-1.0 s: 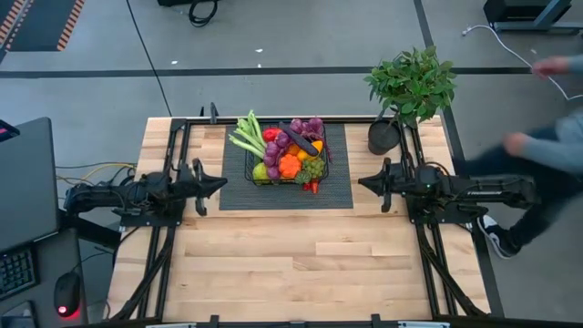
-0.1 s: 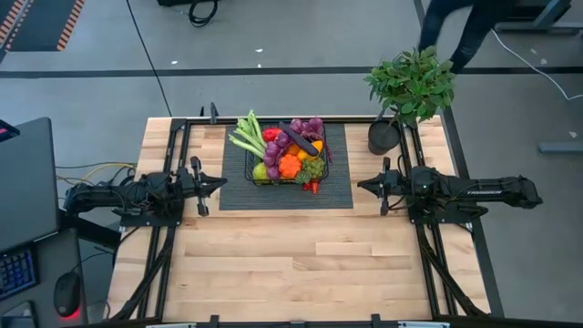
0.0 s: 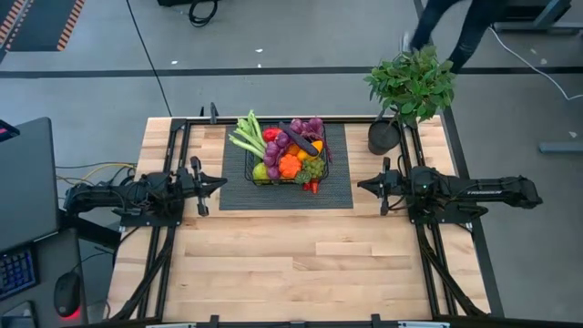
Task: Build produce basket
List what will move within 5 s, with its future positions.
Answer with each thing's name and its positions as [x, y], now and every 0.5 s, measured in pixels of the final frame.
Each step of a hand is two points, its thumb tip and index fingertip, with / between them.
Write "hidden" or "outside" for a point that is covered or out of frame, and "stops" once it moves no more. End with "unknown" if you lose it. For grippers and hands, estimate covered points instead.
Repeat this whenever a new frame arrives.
black computer mouse: [67, 294] [67, 294] [67, 294] [67, 294] [67, 294] [61, 296] [51, 299] [51, 300] [60, 295] stops
operator's hand: outside outside outside [41, 293]/[52, 268] [43, 297]/[54, 272] [39, 303]/[48, 279] [30, 308]/[36, 286] [30, 308]/[36, 283] [39, 304]/[48, 275] [39, 305]/[48, 281] [37, 305]/[48, 284]

